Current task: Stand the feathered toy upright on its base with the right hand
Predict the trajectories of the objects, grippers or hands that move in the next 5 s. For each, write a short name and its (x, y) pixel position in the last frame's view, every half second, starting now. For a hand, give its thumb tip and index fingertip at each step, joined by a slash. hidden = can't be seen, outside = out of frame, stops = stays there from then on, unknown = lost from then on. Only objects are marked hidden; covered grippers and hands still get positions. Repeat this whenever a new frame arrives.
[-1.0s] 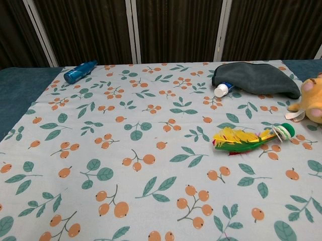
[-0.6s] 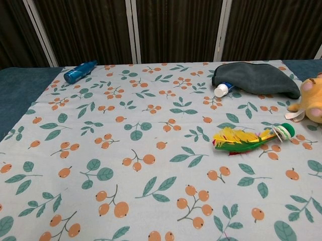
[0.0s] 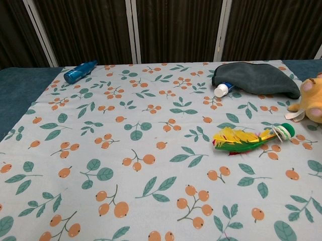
colorful feathered shuttlecock: (250, 139) (250, 139) (250, 139) (250, 139) (250, 139) (250, 139) (250, 140) (250, 138) (248, 123) (264, 104) (267, 95)
right robot hand: outside (275, 127)/(264, 105) (234, 138)/(229, 124) (224, 141)/(221, 130) (218, 143)/(216, 132) (218, 144)/(217, 134) (217, 143)/(216, 136) (216, 140)/(215, 135) (222, 111)/(221, 107) (255, 79)/(253, 74) (278, 62)/(276, 57)

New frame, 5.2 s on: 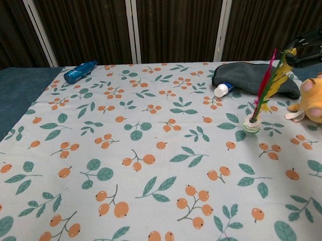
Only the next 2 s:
colorful feathered shuttlecock: (268, 91) (285, 93) (290, 100) (300, 103) (301, 102)
right robot hand: (287, 55)/(286, 51) (297, 58)/(295, 54) (305, 67)/(300, 64) (310, 73)/(301, 70) outside

